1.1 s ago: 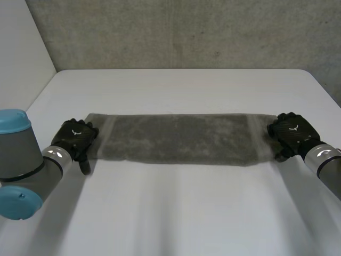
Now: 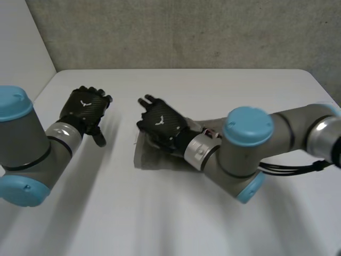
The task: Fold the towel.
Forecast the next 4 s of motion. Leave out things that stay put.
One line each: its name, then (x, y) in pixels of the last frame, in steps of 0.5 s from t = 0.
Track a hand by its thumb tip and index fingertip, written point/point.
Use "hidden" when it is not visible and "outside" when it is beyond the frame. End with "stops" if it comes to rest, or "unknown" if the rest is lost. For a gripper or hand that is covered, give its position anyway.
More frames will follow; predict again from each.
grey towel: (188, 146) (188, 146) (188, 146) (199, 148) (206, 153) (182, 157) (179, 162) (183, 163) (183, 164)
left robot hand: (102, 144)/(110, 99) (117, 140)/(121, 95) (149, 152)/(151, 106) (145, 151)/(142, 109) (131, 145)/(128, 102) (134, 138)/(128, 91) (137, 144)/(132, 97) (154, 176)/(155, 131) (152, 175)/(152, 131)
right robot hand: (152, 144)/(140, 125) (156, 150)/(137, 117) (213, 155)/(201, 118) (255, 163)/(252, 146) (249, 164)/(241, 144) (161, 176)/(144, 152) (185, 173)/(165, 123) (208, 171)/(195, 127) (210, 172)/(195, 129)

